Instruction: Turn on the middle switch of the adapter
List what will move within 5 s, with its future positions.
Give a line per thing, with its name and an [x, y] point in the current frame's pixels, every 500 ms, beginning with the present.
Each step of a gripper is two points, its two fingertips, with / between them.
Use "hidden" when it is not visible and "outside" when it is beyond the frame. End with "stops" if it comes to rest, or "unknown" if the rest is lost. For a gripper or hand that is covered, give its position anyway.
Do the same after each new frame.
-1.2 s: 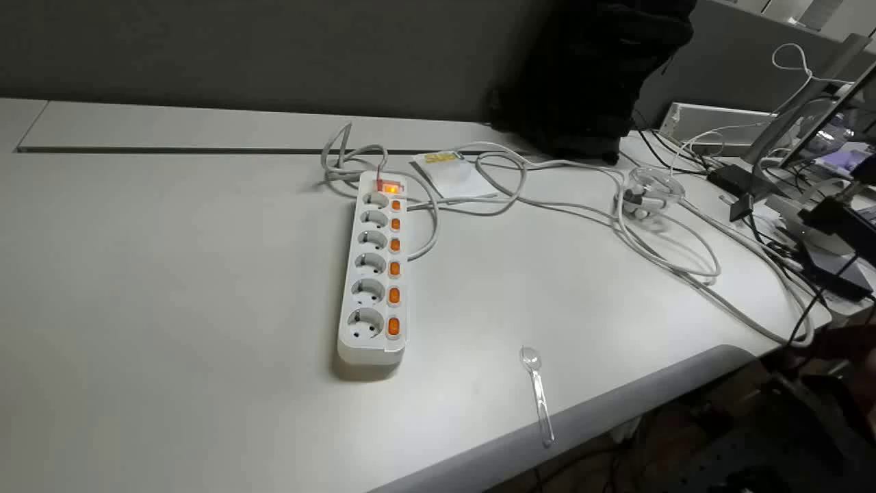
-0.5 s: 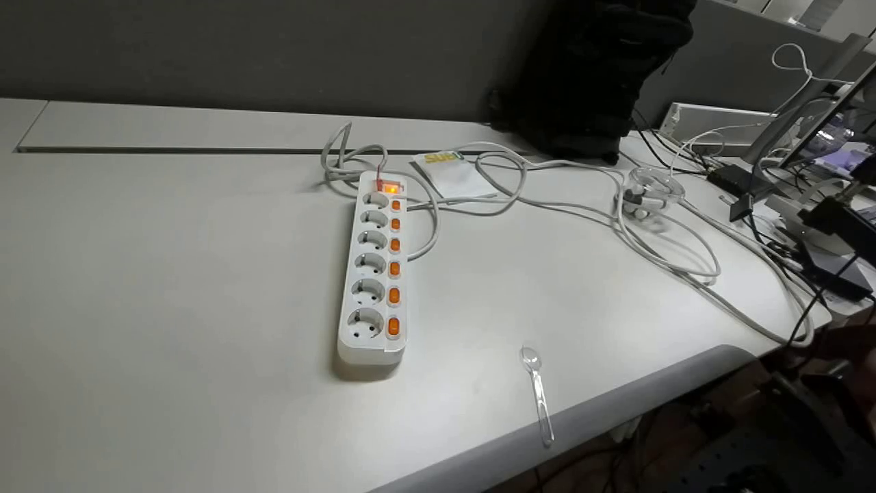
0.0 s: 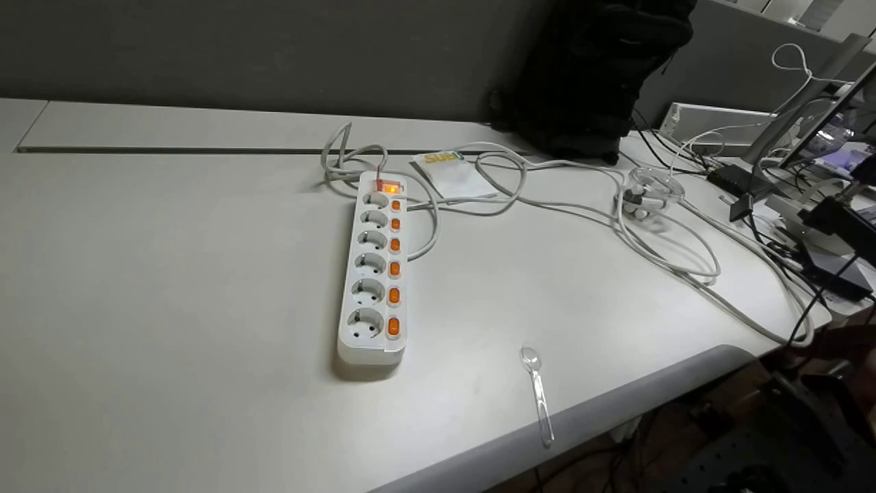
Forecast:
gripper: outside [689, 8]/outside [601, 85]/[586, 83] [537, 138]/[536, 138] [489, 176]/[488, 176] [491, 173]/[491, 173] [461, 179]/[461, 179] [431, 204]/[430, 205] [410, 226]/[410, 226] [403, 242]/[402, 242] [403, 251]/[403, 251]

